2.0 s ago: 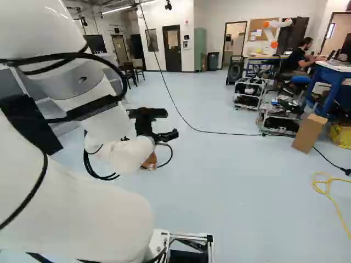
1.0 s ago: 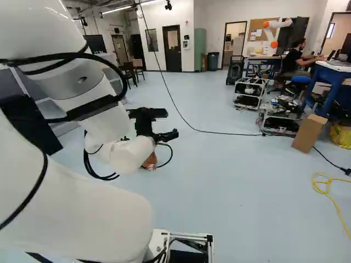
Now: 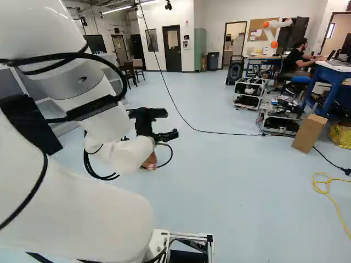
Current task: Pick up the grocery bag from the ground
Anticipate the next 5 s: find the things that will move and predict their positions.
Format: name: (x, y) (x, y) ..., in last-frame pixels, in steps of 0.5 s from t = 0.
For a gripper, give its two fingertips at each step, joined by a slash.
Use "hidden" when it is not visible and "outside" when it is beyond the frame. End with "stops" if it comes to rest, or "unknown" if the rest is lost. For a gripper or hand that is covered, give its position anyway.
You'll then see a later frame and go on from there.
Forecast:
brown paper grocery bag: (146, 159) (145, 159) (149, 160) (154, 162) (155, 166) (161, 172) (169, 179) (174, 188) (172, 193) stops

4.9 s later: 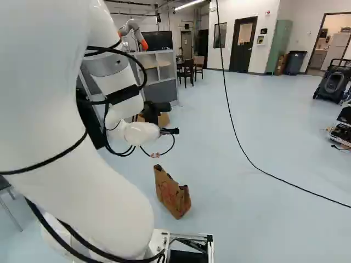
robot's right gripper: (155, 131)/(177, 131) (157, 135)/(178, 136) (158, 142)/(178, 143) (158, 149)/(178, 149) (160, 150)/(179, 151) (161, 159)/(180, 159) (162, 169)/(179, 163) (165, 179)/(177, 167) (168, 185)/(176, 173) (168, 191)/(177, 178) (168, 191)/(177, 179)

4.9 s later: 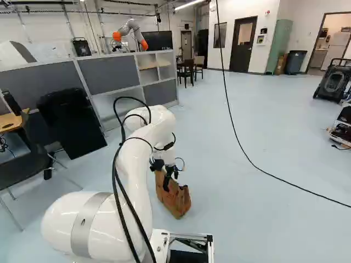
brown paper grocery bag: (172, 193) (172, 194) (172, 194) (171, 190) (170, 183) (170, 174) (168, 169) (167, 170) (166, 170) (166, 167) (166, 160)
robot's right gripper: (168, 191)/(177, 179) (171, 190)/(175, 184) (173, 187)/(173, 187) (172, 184)/(172, 183) (172, 176)/(172, 175) (171, 166)/(172, 166) (170, 159)/(170, 159) (168, 160)/(168, 160) (168, 159)/(168, 159) (168, 156)/(168, 156) (168, 151)/(168, 151)

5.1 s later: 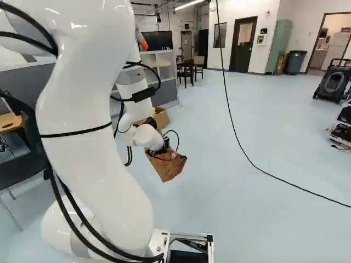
brown paper grocery bag: (166, 159) (165, 148) (163, 138) (161, 132) (160, 129) stops
robot's right gripper: (168, 150)/(168, 150) (167, 143)/(168, 143) (166, 137)/(167, 137) (165, 133)/(166, 133) (165, 130)/(165, 130) stops

